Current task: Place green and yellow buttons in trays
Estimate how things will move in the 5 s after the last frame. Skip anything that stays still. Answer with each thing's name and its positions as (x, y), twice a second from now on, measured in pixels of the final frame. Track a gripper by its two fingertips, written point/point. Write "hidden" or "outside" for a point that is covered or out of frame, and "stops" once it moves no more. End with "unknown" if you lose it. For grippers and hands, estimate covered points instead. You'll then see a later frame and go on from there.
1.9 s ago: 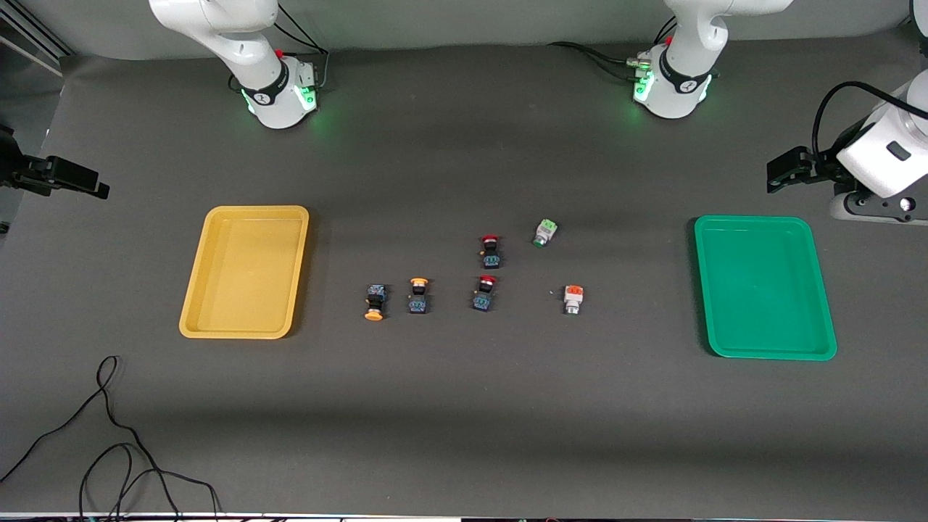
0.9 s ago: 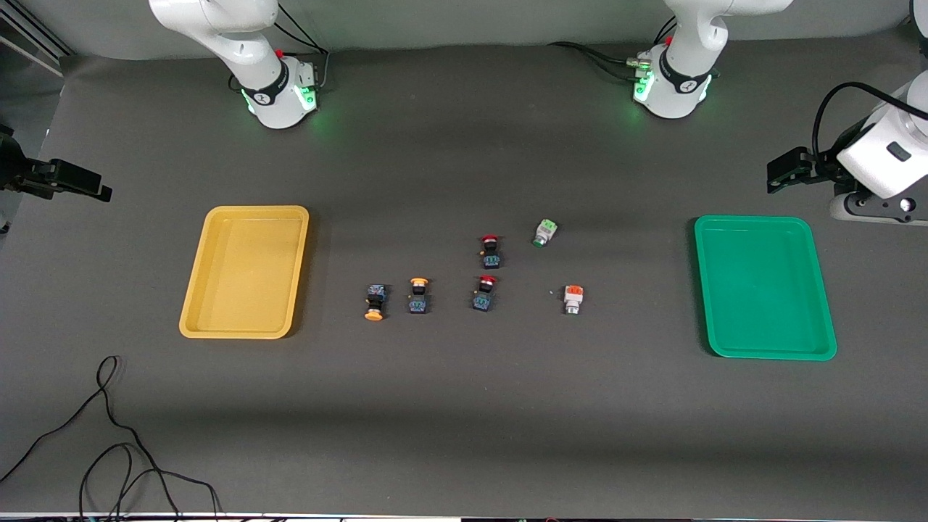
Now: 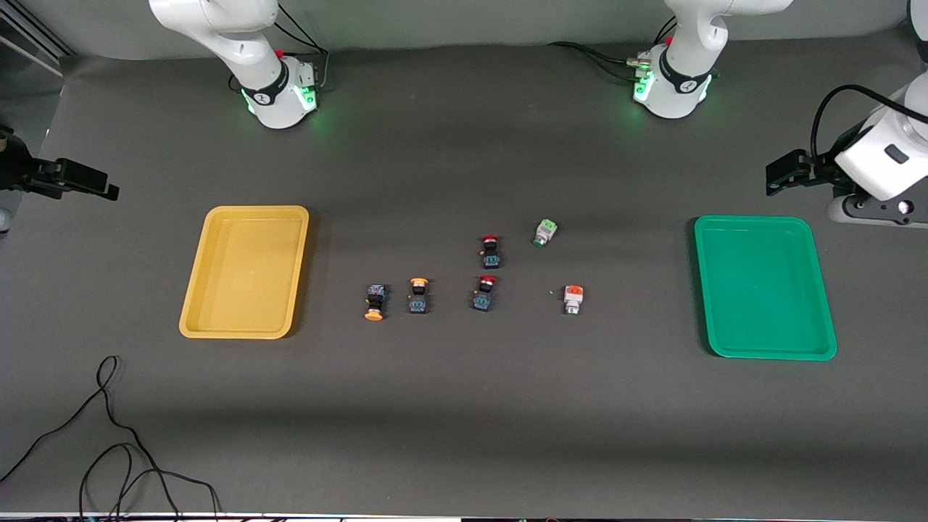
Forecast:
black button with yellow cap: (376, 302) (376, 302) (376, 302) (376, 302) (376, 302) (376, 302) (346, 297) (307, 288) (277, 279) stops
white and green button: (544, 232) (544, 232) (544, 232) (544, 232) (544, 232) (544, 232) (541, 236) (594, 239) (682, 240) (732, 266) (740, 288)
robot's left gripper: (771, 190)/(833, 194) (700, 190)/(756, 202) (573, 156)/(621, 174) (546, 172)/(588, 190) (538, 207)/(574, 220) (527, 213)/(561, 226) (534, 223)/(550, 228) (545, 234)/(562, 236) (641, 229)/(660, 229) (766, 250)/(786, 248) (724, 284)/(741, 284)
robot's right gripper: (64, 194)/(115, 195) (133, 200)/(183, 202) (244, 243)/(292, 248) (324, 270)/(364, 274) (350, 293)/(386, 296) (362, 301)/(386, 303) (352, 299)/(370, 301) (265, 281)/(284, 284) (253, 279)/(271, 281) (261, 280)/(281, 281) (238, 272)/(277, 273)

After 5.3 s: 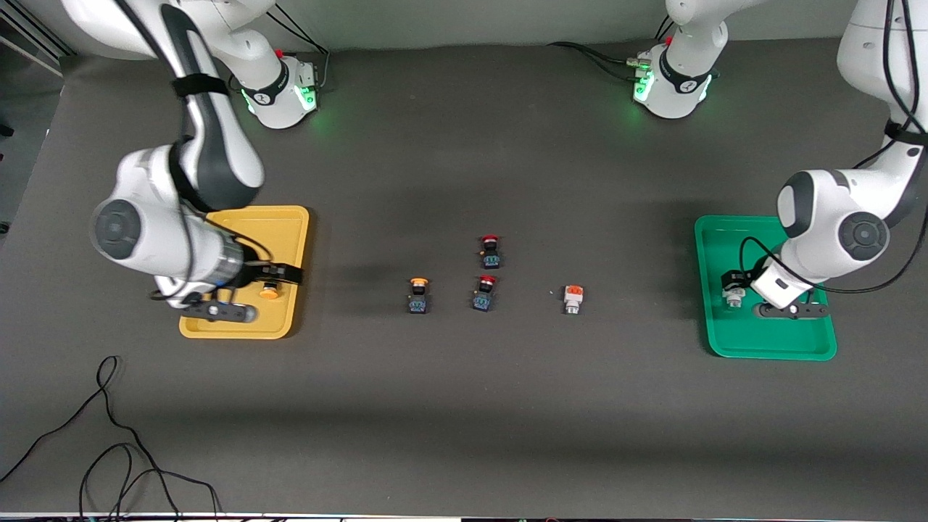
black button with yellow cap: (418, 296) (418, 296) (418, 296) (419, 296) (420, 297) (406, 297) (310, 286) (215, 275) (209, 276) (225, 282) (235, 286)
white and orange button: (573, 299) (573, 299) (573, 299) hidden hidden hidden hidden (821, 287) (800, 292) (787, 294) (786, 294)
robot's left gripper: (728, 287)/(758, 287) (752, 286)/(800, 286) (606, 280)/(647, 289) (558, 278)/(598, 287) (561, 291)/(590, 296) (573, 297)/(590, 298) (668, 275)/(688, 274) (809, 273)/(829, 272) (780, 288)/(798, 288) (795, 287)/(839, 287) (848, 254)/(905, 254)
robot's right gripper: (263, 277)/(303, 281) (377, 289)/(417, 296) (399, 312)/(436, 318) (407, 309)/(441, 314) (408, 301)/(436, 305) (399, 308)/(415, 311) (273, 282)/(293, 285) (192, 281)/(211, 280) (204, 284)/(221, 282) (220, 291)/(236, 289) (224, 297)/(248, 292)

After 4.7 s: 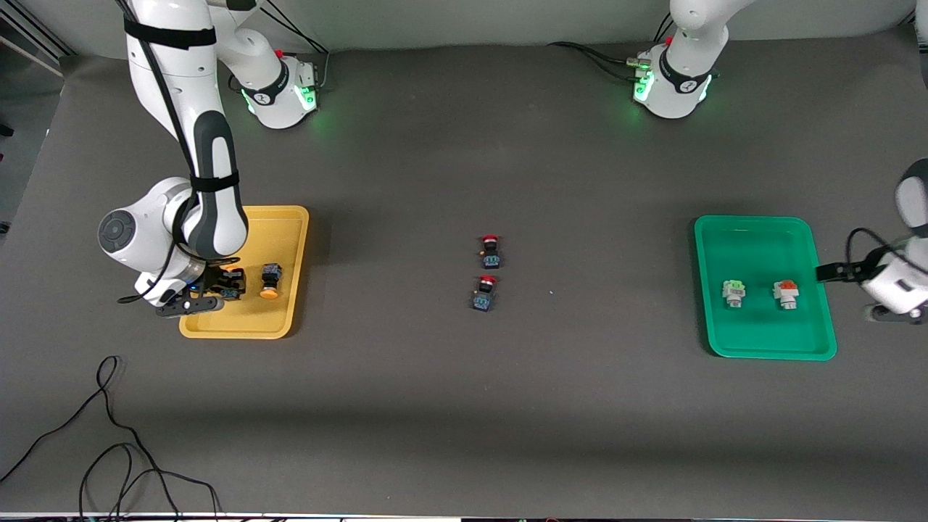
robot's left gripper: (822, 277)/(872, 277) (850, 239)/(910, 238) (803, 217)/(864, 223) (767, 212)/(827, 217) (775, 206)/(836, 210) (775, 202)/(836, 206) stops
robot's right gripper: (227, 293)/(242, 290) (224, 296)/(247, 292) (204, 277)/(230, 274) (101, 228)/(134, 227) (30, 216)/(71, 219) (23, 218)/(81, 221) (35, 223)/(95, 224) (25, 214)/(85, 214) (26, 199)/(84, 198) (31, 189)/(88, 187) (43, 197)/(99, 195)

